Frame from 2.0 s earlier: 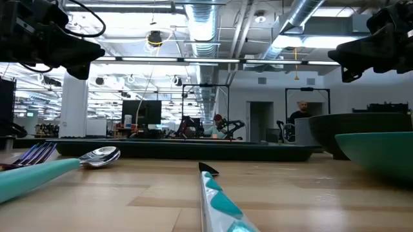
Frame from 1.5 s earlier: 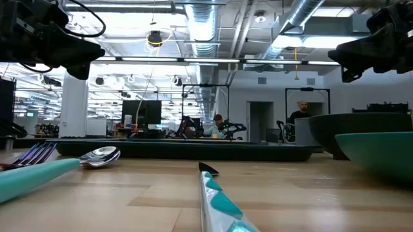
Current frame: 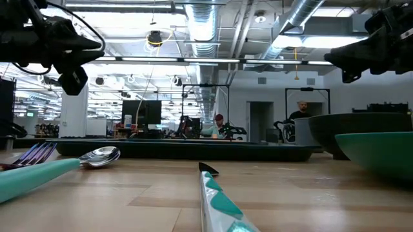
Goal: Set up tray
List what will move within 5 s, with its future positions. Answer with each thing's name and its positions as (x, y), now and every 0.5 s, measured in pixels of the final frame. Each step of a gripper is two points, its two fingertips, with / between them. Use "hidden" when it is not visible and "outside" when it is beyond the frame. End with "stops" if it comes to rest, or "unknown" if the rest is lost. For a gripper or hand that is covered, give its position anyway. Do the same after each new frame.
gray mug: (310, 133) (310, 133) (310, 133) (310, 133) (310, 133) (310, 133) (310, 133) (310, 133) (310, 133) (304, 123) (280, 107)
robot's right gripper: (330, 55)/(325, 59) (326, 43)/(322, 50) (320, 37)/(318, 47) (318, 27)/(316, 36) (301, 62)/(307, 65) (299, 92)/(305, 92) (301, 111)/(306, 109) (301, 121)/(305, 119) (302, 125)/(305, 124) (303, 124)/(303, 124) (264, 85)/(264, 85)

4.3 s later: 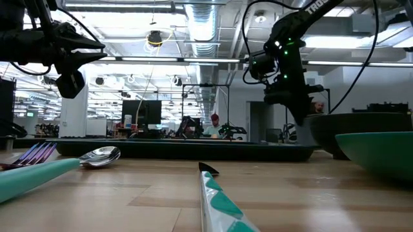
gray mug: (310, 133) (294, 109) (257, 104) (255, 115) (253, 126) (252, 131) stops
robot's right gripper: (301, 125)/(301, 125) (284, 98)/(284, 98) (250, 94)/(250, 94) (241, 116)/(241, 116) (241, 121)/(241, 121) (241, 124)/(243, 124) (234, 116)/(241, 117) (229, 51)/(238, 57) outside/(294, 3) outside outside

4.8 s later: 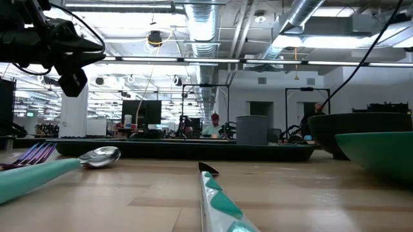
teal plate: (397, 157) (397, 157) (400, 145) (393, 152) (372, 116) (319, 32) (229, 63) (227, 98) (224, 133) (235, 138) (234, 139)
robot's right gripper: outside outside outside outside outside outside (292, 85)/(292, 85) (279, 117)/(279, 117) (278, 132)/(278, 132) (288, 135)/(289, 135) (276, 124)/(286, 128)

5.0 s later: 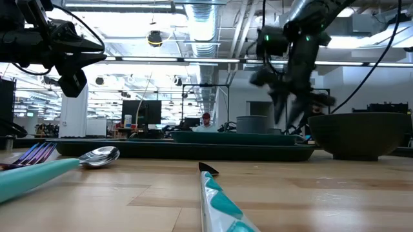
dark green bowl: (357, 135) (357, 135) (357, 135) (357, 135) (359, 135) (361, 135) (361, 135) (361, 135) (351, 126) (333, 110) (311, 97)
robot's right gripper: (276, 124)/(286, 128) (288, 56)/(296, 62) (328, 53)/(334, 58) (346, 101)/(348, 99) (334, 112)/(336, 109) (342, 121)/(344, 119) (330, 110)/(332, 108) (342, 122)/(344, 120) (334, 123)/(335, 123) (336, 122)/(336, 122) (285, 70)/(285, 70)

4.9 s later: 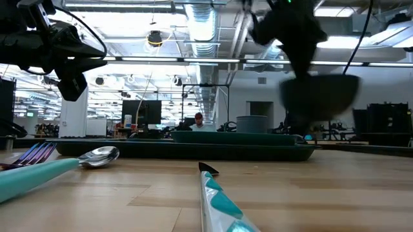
dark green bowl: (319, 97) (280, 97) (248, 99) (238, 110) (234, 115) (235, 117) (234, 117) (235, 120) (235, 122) stops
robot's right gripper: (303, 83)/(303, 83) (253, 60)/(253, 60) (242, 81)/(242, 81) (234, 98)/(234, 98) (231, 100)/(231, 100) (228, 102)/(228, 102) (229, 102)/(229, 102) (228, 102)/(230, 103) (215, 77)/(218, 79) outside outside

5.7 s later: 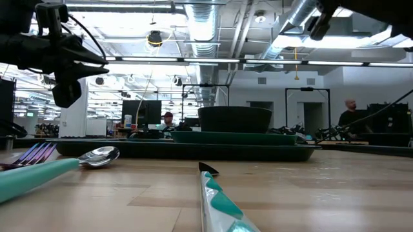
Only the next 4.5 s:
robot's left gripper: (109, 67)/(108, 62) (95, 69)/(93, 62) (105, 67)/(104, 62) (115, 53)/(115, 47) (69, 72)/(69, 67) outside outside outside outside outside
robot's right gripper: outside outside/(287, 8) (288, 2)/(286, 11) (285, 1)/(283, 10) (281, 6)/(278, 15) (282, 4)/(280, 13) (285, 0)/(282, 9) outside/(283, 9) stops

